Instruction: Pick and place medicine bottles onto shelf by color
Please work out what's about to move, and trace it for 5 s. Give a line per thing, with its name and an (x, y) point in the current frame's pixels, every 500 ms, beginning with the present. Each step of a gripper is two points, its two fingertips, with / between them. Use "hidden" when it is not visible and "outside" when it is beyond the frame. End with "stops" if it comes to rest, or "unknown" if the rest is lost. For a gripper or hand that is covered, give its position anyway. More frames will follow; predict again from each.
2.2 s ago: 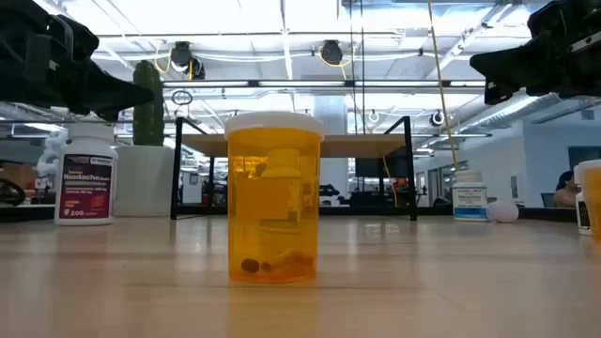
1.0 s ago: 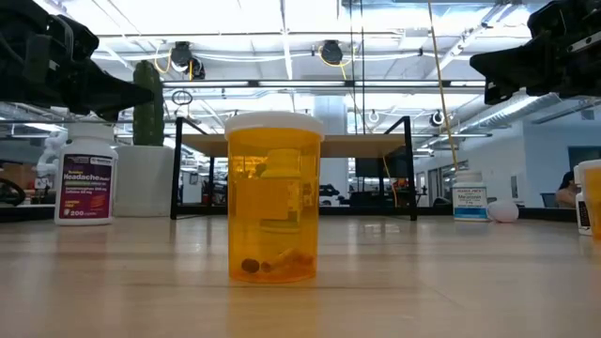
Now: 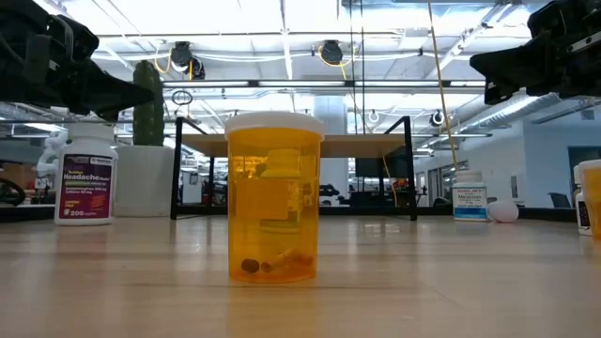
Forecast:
white melatonin bottle: (470, 195) (470, 195) (470, 195) (470, 195) (470, 195) (470, 195) (470, 195) (470, 195) (461, 168) (430, 126) (391, 125)
translucent white bottle: (502, 211) (502, 211) (502, 211) (502, 211) (502, 211) (502, 211) (502, 211) (502, 211) (513, 212) (527, 212) (523, 212)
robot's left gripper: (154, 98)/(153, 97) (154, 98)/(153, 96) (155, 97)/(153, 96) (157, 83)/(156, 81) (159, 75)/(158, 73) (161, 83)/(160, 78) (161, 92)/(160, 85) (161, 94)/(160, 88) (160, 95)/(160, 88) (161, 95)/(160, 88) (160, 103)/(160, 95)
robot's right gripper: (470, 78)/(470, 78) (470, 51)/(469, 52) (443, 78)/(443, 78) (429, 35)/(429, 35) (463, 93)/(468, 93) (465, 136)/(470, 138) (461, 158)/(466, 161) (469, 179)/(473, 179) (472, 169)/(473, 170) (416, 86)/(417, 85) (371, 105)/(371, 104)

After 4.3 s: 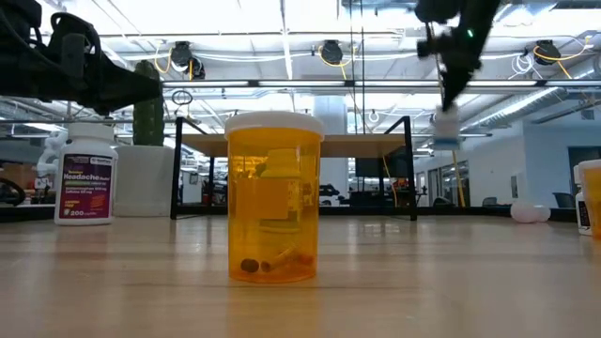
white melatonin bottle: (446, 127) (407, 126) (368, 125) (366, 123) (364, 122) (364, 122) (365, 127) stops
robot's left gripper: (161, 94)/(160, 87) (160, 101)/(160, 93) (160, 106)/(159, 98) stops
robot's right gripper: (438, 106)/(440, 105) (383, 98)/(384, 96) (367, 112)/(366, 112) (366, 111)/(364, 111) (365, 110)/(363, 111) (365, 110)/(363, 111) (364, 109)/(362, 111) (354, 97)/(361, 102) (359, 119)/(371, 118) (358, 124)/(364, 123) (359, 124)/(358, 124)

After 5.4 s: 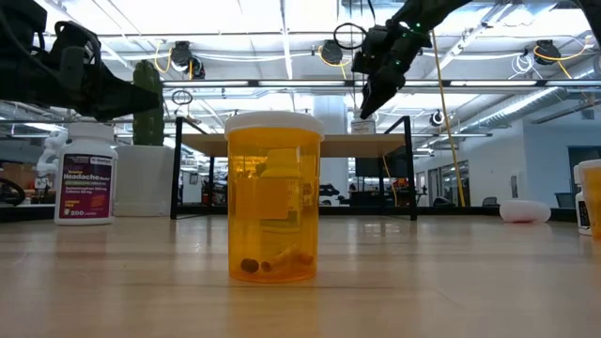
robot's left gripper: (160, 105)/(159, 100) (160, 98)/(160, 93) (160, 98)/(160, 93) (160, 98)/(160, 94) (160, 98)/(160, 94) (160, 98)/(160, 94) (160, 98)/(160, 93) (160, 97)/(160, 93) (160, 97)/(160, 93) (160, 97)/(160, 93) (160, 91)/(161, 86)
robot's right gripper: (362, 119)/(359, 121) (357, 115)/(354, 117) (351, 109)/(355, 113) (350, 100)/(365, 102) (351, 110)/(365, 113) (354, 112)/(364, 115) (353, 112)/(363, 115) (352, 113)/(364, 117) (351, 117)/(360, 119) (351, 113)/(355, 115) (358, 106)/(359, 110)

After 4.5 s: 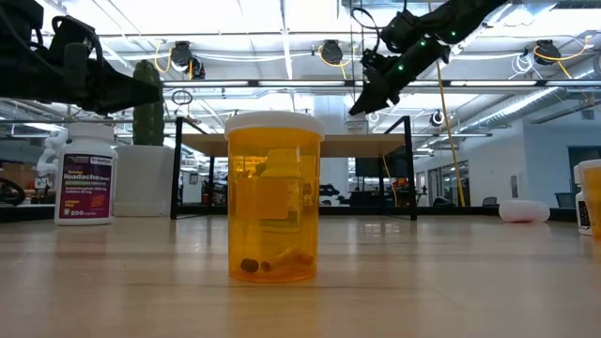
robot's left gripper: (160, 97)/(160, 93) (160, 91)/(161, 86) (160, 81)/(161, 76) (160, 80)/(161, 75) (160, 81)/(161, 76) (160, 82)/(161, 77) (160, 90)/(159, 84) (157, 73)/(152, 62) (160, 83)/(155, 74) (162, 94)/(158, 86) (162, 93)/(158, 86)
robot's right gripper: (351, 113)/(355, 115) (358, 106)/(359, 110) (354, 100)/(354, 105) (354, 109)/(354, 113) (356, 114)/(355, 117) (354, 105)/(354, 110) (344, 47)/(339, 59) (328, 49)/(316, 69) (293, 120)/(294, 128) (277, 157)/(287, 161) (281, 166)/(289, 168)

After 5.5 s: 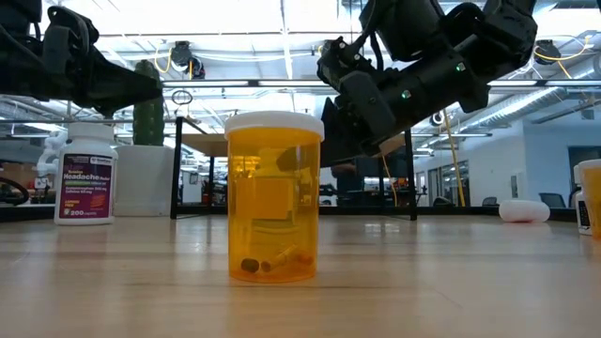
white bottle with blue label: (275, 191) (275, 191) (275, 191) (277, 174) (292, 145) (322, 135) (351, 124) (365, 121) stops
robot's left gripper: (162, 93)/(158, 86) (162, 94)/(158, 86) (162, 93)/(158, 85) (162, 93)/(158, 85) (161, 101)/(157, 94) (161, 106)/(158, 98) (160, 111)/(157, 103) (159, 115)/(156, 107) (159, 117)/(156, 109) stops
robot's right gripper: (280, 166)/(284, 170) (282, 153)/(286, 160) (266, 157)/(273, 165) (263, 161)/(267, 166) (316, 61)/(313, 73) (350, 70)/(348, 76) (355, 106)/(354, 109) (358, 109)/(355, 112) (358, 106)/(355, 110) (365, 82)/(361, 88) (370, 114)/(370, 114)

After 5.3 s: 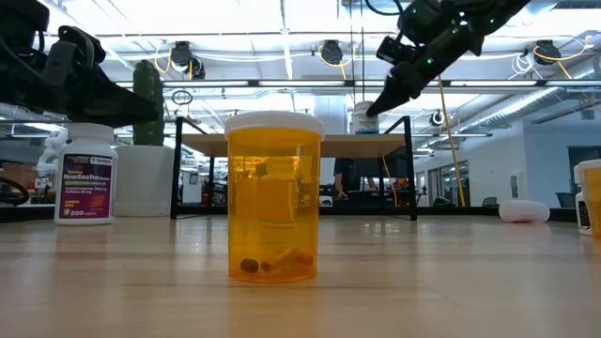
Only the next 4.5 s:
small white-capped medicine bottle: (279, 192) (279, 192) (279, 192) (279, 192) (279, 192) (278, 192) (275, 186) (271, 172) (267, 157) (262, 142)
robot's left gripper: (158, 119)/(155, 111) (158, 118)/(156, 110) (158, 118)/(156, 110) (158, 119)/(155, 111) (158, 119)/(155, 111) (158, 118)/(156, 110) (160, 114)/(157, 106) (163, 91)/(161, 87) (162, 95)/(160, 92) (160, 58)/(155, 47)
robot's right gripper: (366, 116)/(366, 117) (364, 120)/(364, 120) (339, 88)/(336, 97) (288, 116)/(297, 132) (262, 159)/(276, 166) (272, 178)/(283, 180) (274, 171)/(279, 173) (267, 150)/(271, 153) (263, 141)/(266, 141) (262, 125)/(262, 131)

